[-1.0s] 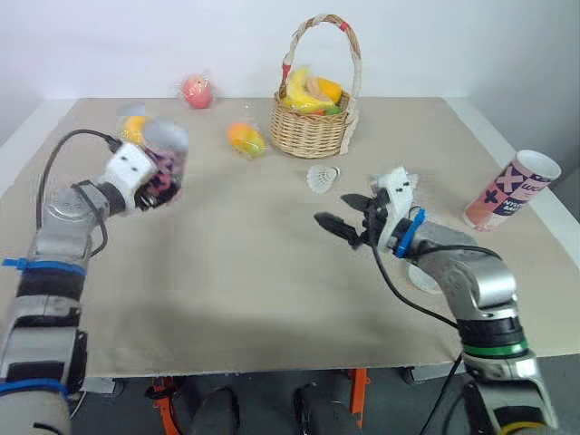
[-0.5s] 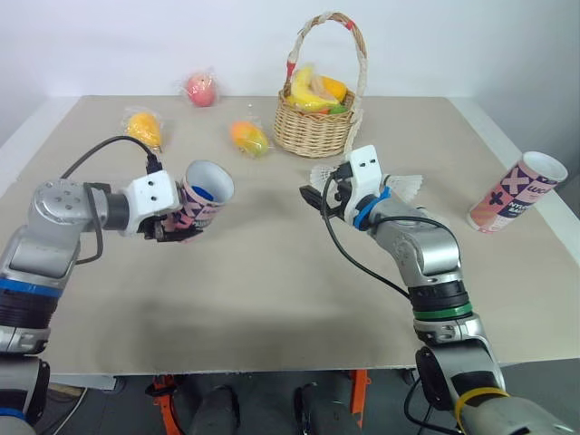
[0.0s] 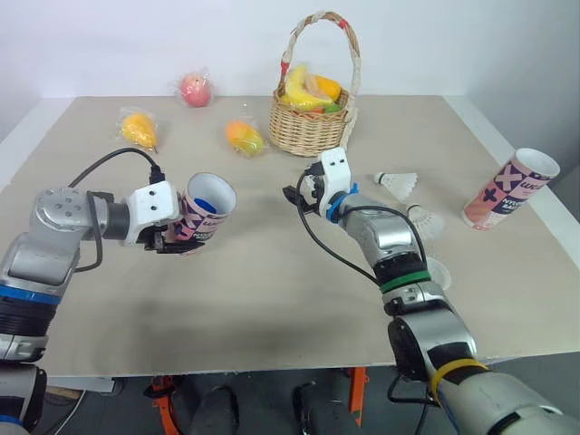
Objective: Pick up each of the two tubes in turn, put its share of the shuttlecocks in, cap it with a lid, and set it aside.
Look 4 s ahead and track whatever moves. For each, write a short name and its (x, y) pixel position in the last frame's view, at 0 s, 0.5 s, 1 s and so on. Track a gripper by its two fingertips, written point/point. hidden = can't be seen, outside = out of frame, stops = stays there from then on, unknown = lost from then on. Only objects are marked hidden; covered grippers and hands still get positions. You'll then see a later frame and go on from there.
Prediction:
pink patterned shuttlecock tube: (202, 212) (204, 213) (205, 215) (207, 217) (211, 224) (214, 231) (217, 237) (222, 239) (226, 242)
left gripper: (205, 243)/(195, 217) (207, 244)/(196, 219) (209, 246)/(198, 221) (212, 249)/(200, 223) (214, 256)/(203, 230) (217, 263)/(207, 236) (220, 269)/(210, 242) (223, 271)/(213, 244) (225, 274)/(216, 247)
right gripper: (283, 189)/(310, 171) (298, 187)/(318, 170) (313, 186)/(325, 169) (321, 187)/(326, 169) (299, 202)/(299, 177) (277, 217)/(273, 184) (270, 229)/(264, 193) (322, 233)/(329, 206) (374, 238)/(394, 219)

